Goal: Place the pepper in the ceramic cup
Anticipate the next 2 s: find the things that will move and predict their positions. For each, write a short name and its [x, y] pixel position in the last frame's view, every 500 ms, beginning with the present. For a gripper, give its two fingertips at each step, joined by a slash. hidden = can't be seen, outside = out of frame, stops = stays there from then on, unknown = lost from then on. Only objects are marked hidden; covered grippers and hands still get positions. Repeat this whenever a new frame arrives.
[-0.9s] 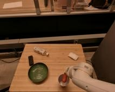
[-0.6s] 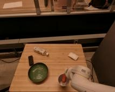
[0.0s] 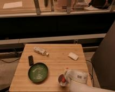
red pepper: [65, 77] [65, 77] [65, 77] [63, 78] [61, 80]
robot's right gripper: [66, 73]/[65, 73] [66, 74]/[65, 73] [69, 75]/[62, 72] [73, 77]/[59, 71] [73, 77]/[59, 71]

